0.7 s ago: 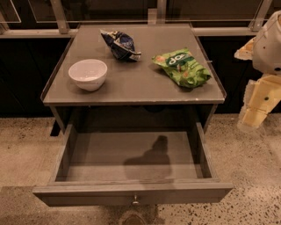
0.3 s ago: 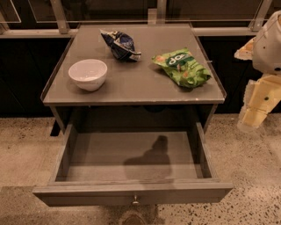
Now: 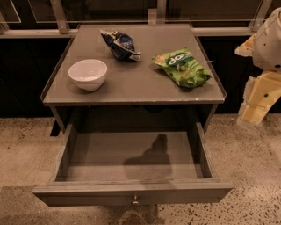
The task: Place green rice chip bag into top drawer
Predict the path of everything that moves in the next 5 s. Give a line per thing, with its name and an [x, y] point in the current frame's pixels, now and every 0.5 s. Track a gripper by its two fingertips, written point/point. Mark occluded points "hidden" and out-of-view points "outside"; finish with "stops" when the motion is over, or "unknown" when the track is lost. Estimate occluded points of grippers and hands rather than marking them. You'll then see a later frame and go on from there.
green rice chip bag: [182, 68] [182, 68] [182, 68] [182, 68] [182, 68] [181, 67] [178, 65] [178, 64] [186, 70] [196, 81] [196, 98]
robot gripper: [235, 52]/[245, 125] [237, 38]/[242, 102] [227, 35]/[230, 89] [212, 40]/[215, 85] [199, 49]/[200, 88] [197, 55]/[197, 84] [195, 61]/[194, 79] [195, 60]/[194, 75] [203, 63]/[202, 78] [214, 72]/[212, 87] [215, 89]/[214, 105]

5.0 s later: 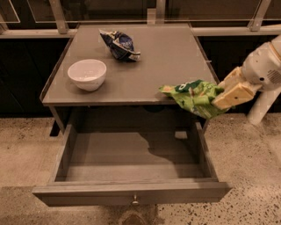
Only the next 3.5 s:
green rice chip bag: [196, 98] [193, 100] [184, 104] [168, 139] [161, 158] [161, 154] stops
robot gripper: [215, 89]/[214, 105] [213, 90]/[211, 107] [201, 109]/[197, 124] [184, 136]/[181, 150] [176, 153]/[173, 165] [174, 153]/[171, 164] stops

